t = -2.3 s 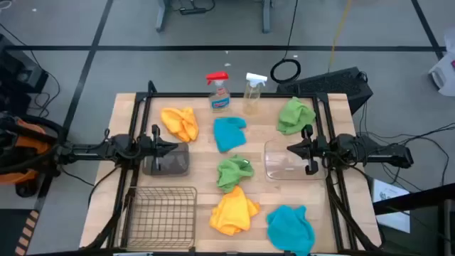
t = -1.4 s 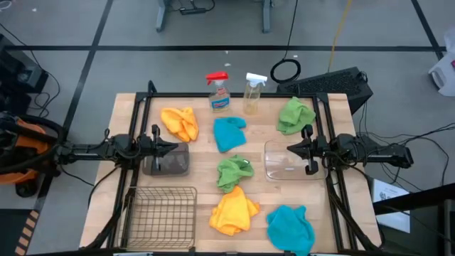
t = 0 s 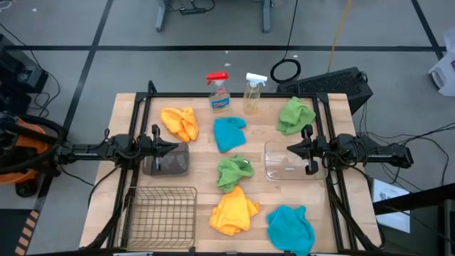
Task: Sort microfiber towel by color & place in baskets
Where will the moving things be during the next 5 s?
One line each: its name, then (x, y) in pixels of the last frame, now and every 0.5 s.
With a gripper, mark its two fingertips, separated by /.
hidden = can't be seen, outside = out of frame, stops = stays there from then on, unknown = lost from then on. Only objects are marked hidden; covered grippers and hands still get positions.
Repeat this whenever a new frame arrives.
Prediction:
robot's left gripper: (178, 146)/(178, 147) (178, 146)/(178, 147) (178, 145)/(178, 146) (178, 146)/(178, 147) (173, 142)/(173, 142) (157, 131)/(157, 131) (173, 126)/(173, 126) (186, 130)/(186, 131) (187, 129)/(187, 130) (188, 124)/(188, 125) (196, 125)/(196, 126)
robot's right gripper: (287, 148)/(287, 148) (287, 148)/(287, 148) (287, 148)/(287, 148) (287, 148)/(287, 148) (287, 148)/(287, 148) (287, 148)/(287, 148) (286, 149)/(286, 149) (287, 152)/(287, 152) (291, 144)/(291, 144) (296, 125)/(296, 125) (277, 133)/(277, 133)

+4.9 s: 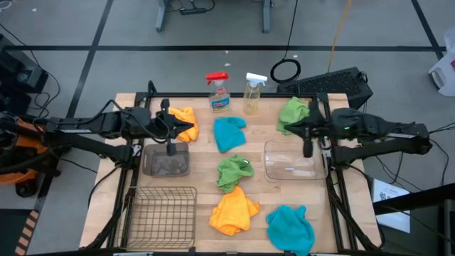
orange microfiber towel: (181, 123) (181, 123) (181, 123) (181, 123) (181, 123) (181, 123) (184, 123) (190, 123) (198, 124) (206, 130) (210, 135)
robot's left gripper: (195, 125)/(195, 126) (189, 109)/(190, 110) (182, 102)/(185, 107) (182, 109)/(186, 119) (182, 112)/(187, 121) (183, 115)/(186, 122) (184, 118)/(184, 119) (186, 111)/(186, 111) (190, 117)/(190, 118) (195, 119)/(195, 120) (198, 124)/(198, 124)
robot's right gripper: (282, 129)/(282, 129) (264, 139)/(264, 139) (250, 152)/(250, 152) (246, 161)/(246, 161) (244, 162)/(244, 162) (244, 162)/(244, 162) (245, 169)/(245, 169) (243, 168)/(243, 168) (231, 162)/(231, 161) (220, 157)/(224, 149) (220, 146)/(227, 134)

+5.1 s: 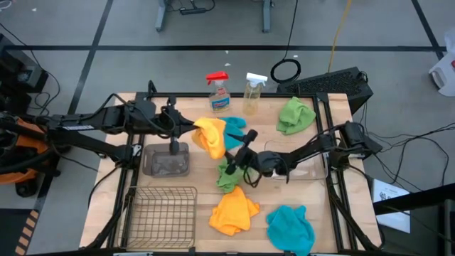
orange microfiber towel: (210, 136) (215, 148) (219, 155) (222, 156) (238, 166) (267, 161) (281, 155) (294, 149) (300, 152) (298, 159) (293, 163)
robot's left gripper: (200, 126)/(200, 126) (205, 135)/(205, 136) (213, 149)/(213, 150) (214, 150)/(214, 153) (210, 152)/(210, 161) (216, 160)/(216, 170) (223, 166)/(224, 175) (227, 168)/(228, 177) (228, 163)/(229, 172) (229, 156)/(230, 165) (229, 153)/(231, 162)
robot's right gripper: (219, 146)/(227, 133) (218, 154)/(226, 142) (218, 154)/(223, 145) (221, 150)/(221, 150) (237, 161)/(237, 161) (270, 154)/(270, 154) (294, 156)/(294, 156) (302, 137)/(302, 137) (302, 145)/(302, 145) (300, 149)/(300, 149) (296, 156)/(296, 156)

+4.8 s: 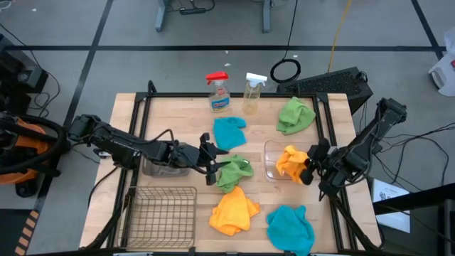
robot's left gripper: (229, 153)/(231, 162) (230, 155)/(232, 164) (231, 156)/(233, 165) (230, 157)/(233, 164) (230, 157)/(233, 165) (230, 159)/(233, 167) (230, 164)/(232, 172) stops
robot's right gripper: (296, 155)/(296, 155) (295, 153)/(295, 153) (289, 156)/(291, 155) (291, 163)/(296, 158) (297, 163)/(301, 157) (309, 172)/(315, 163) (306, 178)/(312, 169) (290, 162)/(290, 161) (297, 164)/(297, 164) stops

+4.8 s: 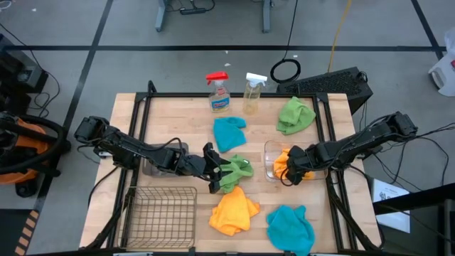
orange microfiber towel: (233, 213) (233, 213) (233, 213) (233, 213) (233, 213) (233, 213) (233, 213) (236, 210) (237, 210) (237, 209) (240, 207)
robot's left gripper: (231, 163)/(233, 172) (231, 164)/(233, 172) (231, 164)/(233, 172) (232, 168)/(233, 177) (229, 184)/(229, 194) (237, 206)/(236, 216) (240, 219)/(239, 228) (235, 216)/(234, 226) (233, 214)/(231, 232) (231, 215)/(229, 227) (232, 219)/(232, 220)
robot's right gripper: (296, 167)/(296, 167) (297, 171)/(297, 171) (294, 169)/(294, 169) (289, 164)/(289, 164) (276, 171)/(276, 171) (272, 179)/(272, 179) (271, 191)/(271, 191) (272, 199)/(272, 199) stops

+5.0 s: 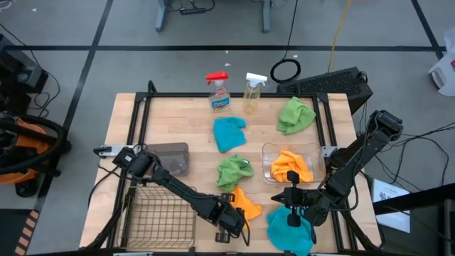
orange microfiber towel: (240, 207) (246, 195) (252, 183) (253, 182) (255, 182) (256, 182) (255, 185) (254, 184) (256, 179) (267, 173) (281, 168)
robot's left gripper: (232, 219)/(232, 220) (241, 211)/(241, 213) (249, 193)/(248, 195) (248, 181)/(248, 183) (247, 182)/(248, 184) (249, 184)/(249, 186) (249, 187)/(249, 189) (249, 186)/(249, 188) (243, 166)/(245, 175) (226, 150)/(230, 162) (217, 145)/(220, 155)
robot's right gripper: (272, 199)/(272, 199) (272, 199)/(272, 199) (270, 191)/(270, 191) (268, 200)/(269, 193) (271, 208)/(272, 187) (261, 197)/(264, 175) (254, 200)/(255, 178) (251, 191)/(252, 183) (254, 182)/(254, 182) (264, 167)/(264, 167) (280, 161)/(280, 161)

